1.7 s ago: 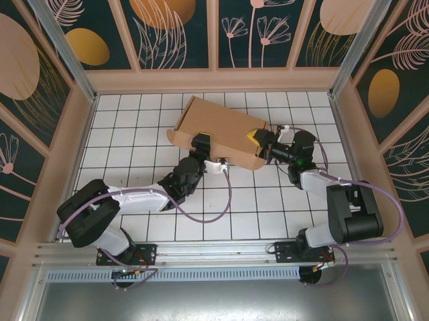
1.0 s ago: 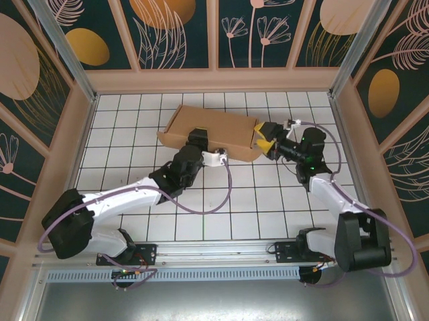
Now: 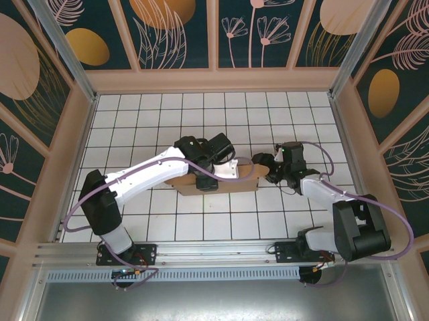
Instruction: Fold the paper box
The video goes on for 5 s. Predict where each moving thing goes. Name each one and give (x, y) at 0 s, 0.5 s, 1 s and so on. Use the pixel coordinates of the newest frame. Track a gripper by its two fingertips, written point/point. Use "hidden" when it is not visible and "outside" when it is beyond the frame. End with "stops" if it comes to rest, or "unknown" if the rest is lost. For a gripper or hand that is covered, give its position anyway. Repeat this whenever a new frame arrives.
robot's left gripper: (210, 174)/(211, 185) (216, 173)/(217, 189) (217, 171)/(218, 187) (218, 173)/(220, 188) (218, 173)/(220, 187) (218, 173)/(219, 186) (221, 170)/(223, 184) (222, 164)/(225, 186) (215, 149)/(224, 174) (176, 135)/(202, 143) (172, 166)/(192, 158)
robot's right gripper: (251, 162)/(258, 169) (257, 156)/(268, 167) (272, 137)/(276, 140) (262, 156)/(268, 159) (257, 167)/(263, 171) (262, 158)/(268, 162) (253, 164)/(257, 166) stops

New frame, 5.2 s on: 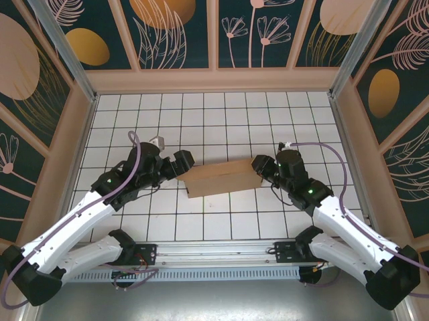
robot's left gripper: (172, 168)/(191, 158) (176, 175)/(195, 165) (180, 173)/(199, 164) (179, 172)/(198, 165) (166, 144)/(190, 144) (162, 151)/(180, 169) (170, 164)/(178, 177) (173, 162)/(180, 171) (176, 162)/(179, 166) (181, 162)/(181, 162) (187, 160)/(187, 160)
robot's right gripper: (254, 161)/(258, 163) (253, 160)/(257, 163) (250, 160)/(254, 162) (248, 160)/(254, 163) (242, 143)/(253, 144) (243, 158)/(252, 148) (243, 164)/(249, 152) (243, 165)/(248, 155) (248, 166)/(252, 159) (262, 161)/(265, 156) (262, 169)/(265, 162)

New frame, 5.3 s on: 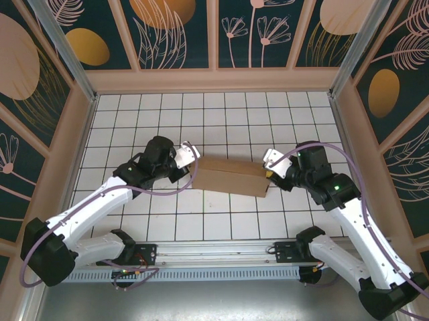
brown cardboard box: (231, 176) (231, 175) (231, 175) (230, 165) (231, 159) (233, 156) stops
robot's left gripper: (188, 159)/(188, 159) (189, 158)/(189, 159) (188, 159)/(189, 159) (188, 153)/(188, 153) (192, 148)/(192, 148) (195, 141)/(195, 141) stops
robot's right gripper: (268, 172)/(272, 164) (273, 170)/(275, 166) (275, 163)/(276, 162) (273, 157)/(273, 157) (271, 156)/(271, 156) (271, 147)/(272, 147) (272, 143)/(272, 143) stops

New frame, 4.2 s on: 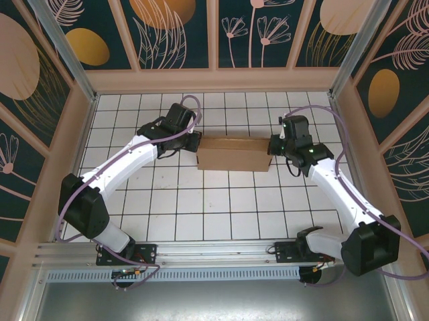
brown cardboard box: (235, 154) (233, 155) (232, 157) (230, 159) (229, 162) (228, 163) (227, 164) (225, 165) (223, 166) stops
robot's left gripper: (197, 141)/(197, 141) (198, 141)/(198, 141) (197, 143)/(197, 143) (194, 147)/(195, 147) (192, 154)/(193, 154) (192, 156)/(193, 156) (194, 157)/(194, 157) (191, 155)/(191, 155) (187, 161)/(187, 161) (187, 160)/(187, 160) (183, 158)/(184, 158)
robot's right gripper: (274, 142)/(274, 142) (273, 142)/(274, 142) (274, 143)/(274, 143) (272, 145)/(273, 145) (271, 147)/(271, 147) (270, 148)/(270, 148) (270, 148)/(270, 148) (268, 150)/(268, 150) (268, 153)/(268, 153) (266, 159)/(266, 159) (264, 159)/(264, 159)

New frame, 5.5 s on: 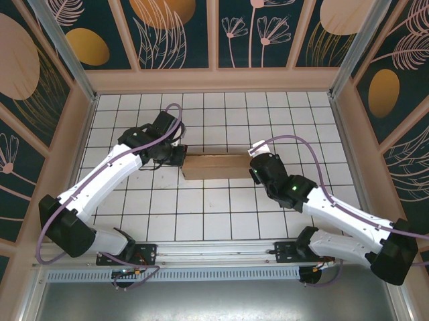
brown cardboard box: (219, 167) (219, 166) (223, 165) (225, 162) (226, 162) (227, 163) (231, 162) stops
robot's left gripper: (181, 158)/(181, 158) (180, 157)/(180, 157) (185, 155)/(185, 155) (186, 152)/(186, 152) (188, 152)/(188, 152) (188, 152)/(188, 152) (189, 154)/(189, 154) (190, 154)/(191, 154) (192, 154)/(192, 154) (185, 154)/(194, 157) (180, 147)/(191, 149)
robot's right gripper: (261, 158)/(261, 158) (261, 158)/(261, 158) (263, 152)/(264, 152) (263, 150)/(263, 150) (265, 150)/(265, 150) (254, 156)/(267, 155) (256, 150)/(269, 149) (266, 145)/(273, 145) (269, 149)/(278, 150) (268, 154)/(276, 156) (266, 155)/(273, 157)

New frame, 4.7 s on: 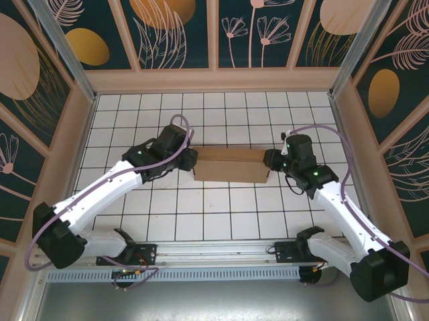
brown cardboard box: (231, 165) (231, 165) (229, 161) (219, 142) (212, 142) (214, 156) (215, 159) (214, 147) (214, 140) stops
robot's left gripper: (184, 153)/(194, 155) (179, 145)/(191, 146) (192, 155)/(196, 155) (184, 139)/(187, 139) (176, 137)/(179, 136) (171, 167)/(181, 164) (176, 157)/(186, 154) (180, 142)/(185, 140) (148, 127)/(169, 120) (110, 157)/(134, 152) (115, 148)/(139, 144)
robot's right gripper: (267, 155)/(274, 156) (266, 156)/(273, 157) (266, 156)/(271, 157) (257, 144)/(260, 145) (248, 134)/(251, 134) (246, 166)/(255, 166) (248, 156)/(256, 158) (244, 138)/(248, 140) (248, 122)/(269, 127) (287, 144)/(312, 148) (293, 141)/(316, 145)

